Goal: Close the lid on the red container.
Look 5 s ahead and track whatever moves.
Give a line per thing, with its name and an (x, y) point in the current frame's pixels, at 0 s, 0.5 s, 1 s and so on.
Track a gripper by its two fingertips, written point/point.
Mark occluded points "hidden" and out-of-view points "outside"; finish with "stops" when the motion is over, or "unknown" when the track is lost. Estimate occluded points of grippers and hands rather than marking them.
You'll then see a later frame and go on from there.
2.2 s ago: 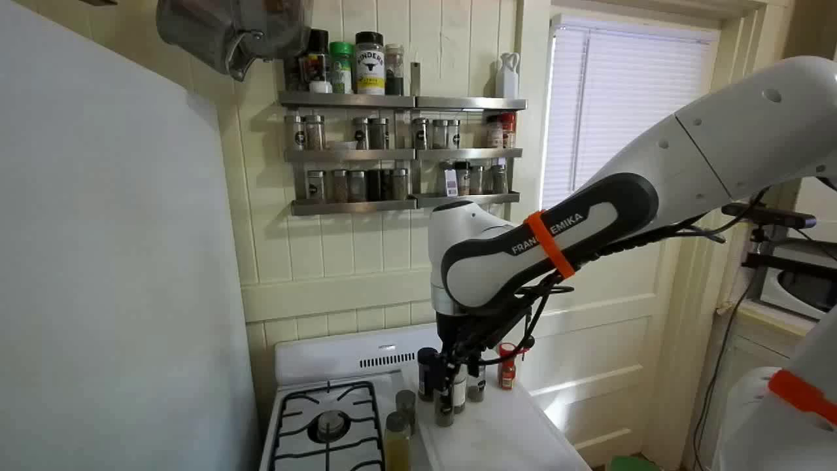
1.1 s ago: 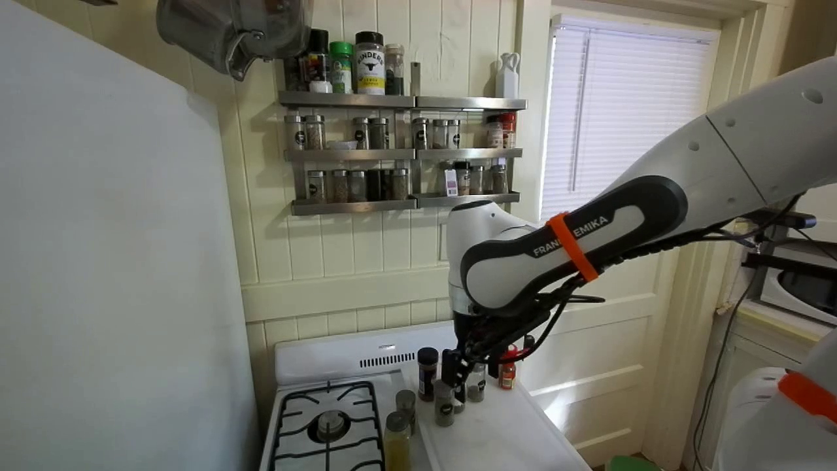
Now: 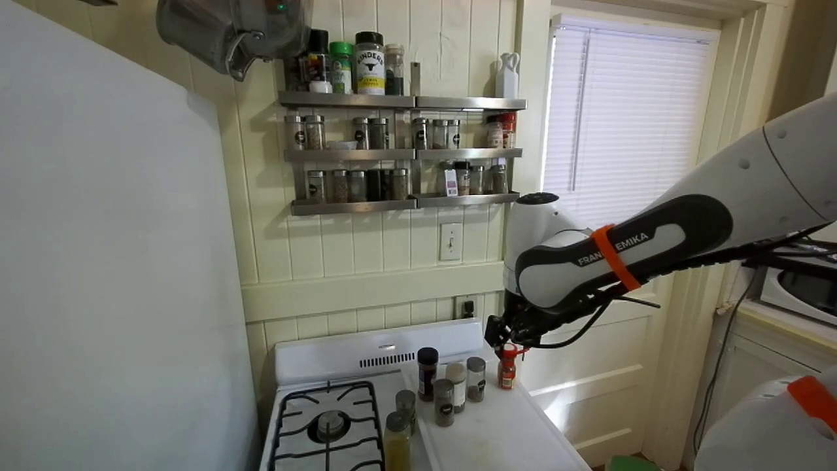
gripper: (534, 343)/(501, 356) (541, 350)/(506, 361) (541, 361)/(517, 368) (529, 360)/(525, 361) (528, 358)/(528, 358) (527, 355)/(527, 355) (524, 352)/(524, 352) (521, 349)/(521, 349) (519, 346)/(519, 346) stops

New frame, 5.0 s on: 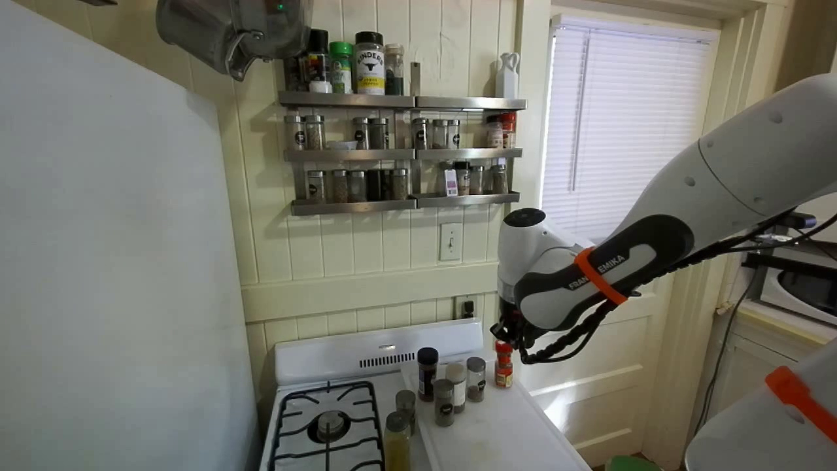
gripper: (515, 346)/(515, 346) (513, 344)/(513, 344) (512, 345)/(511, 345) (505, 345)/(505, 345) (498, 351)/(498, 351) (509, 358)/(509, 359) (513, 358)/(513, 358) (516, 357)/(516, 357) stops

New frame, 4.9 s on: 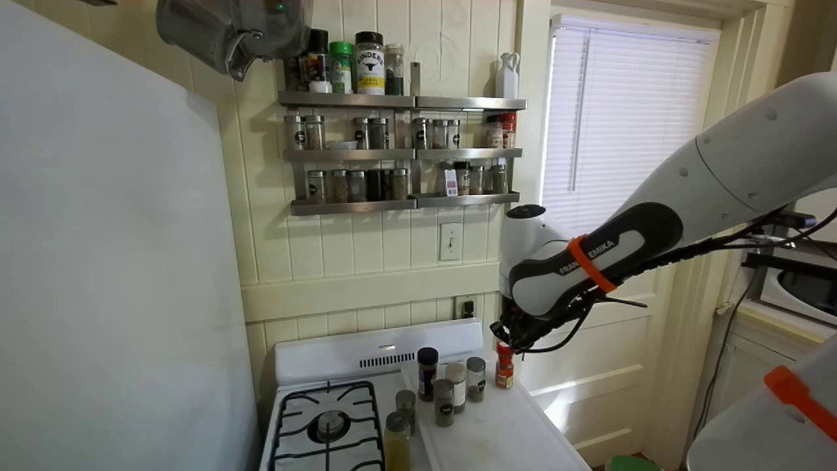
gripper: (517, 351)/(517, 351) (517, 352)/(517, 352) (515, 349)/(515, 349) (514, 352)/(513, 352) (507, 353)/(507, 354) (499, 350)/(496, 351) (509, 345)/(486, 352) (517, 339)/(486, 353) (516, 336)/(493, 357) (512, 337)/(492, 360) (509, 345)/(499, 360)

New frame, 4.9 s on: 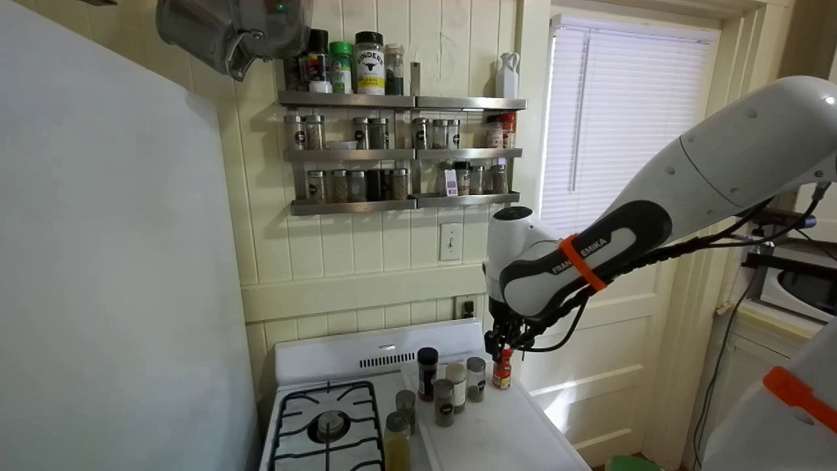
red-lidded spice container: (502, 365) (504, 366) (504, 366) (504, 366) (505, 364) (503, 361) (497, 357) (491, 353) (487, 352) stops
gripper: (510, 344)/(498, 361) (508, 349)/(502, 357) (514, 337)/(501, 360) (516, 340)/(507, 358) (513, 346)/(512, 349) (511, 344)/(510, 346) (502, 342)/(501, 343) (489, 348)/(488, 349) (484, 353)/(483, 354) (481, 347)/(479, 348) (479, 341)/(478, 341)

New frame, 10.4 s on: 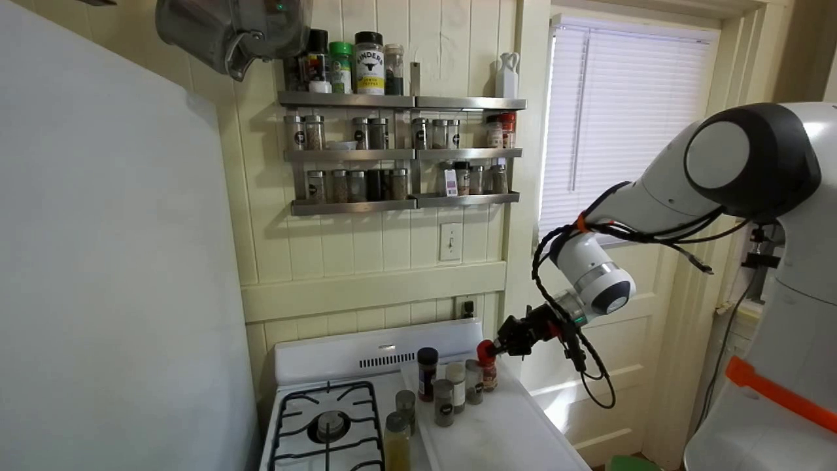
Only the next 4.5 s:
gripper: (488, 356)/(487, 355) (489, 357)/(486, 352) (495, 355)/(485, 339) (497, 355)/(485, 337) (493, 353)/(482, 335) (499, 354)/(489, 336) (503, 356)/(495, 337) (512, 361)/(503, 345) (525, 345)/(510, 339) (520, 335)/(512, 337)

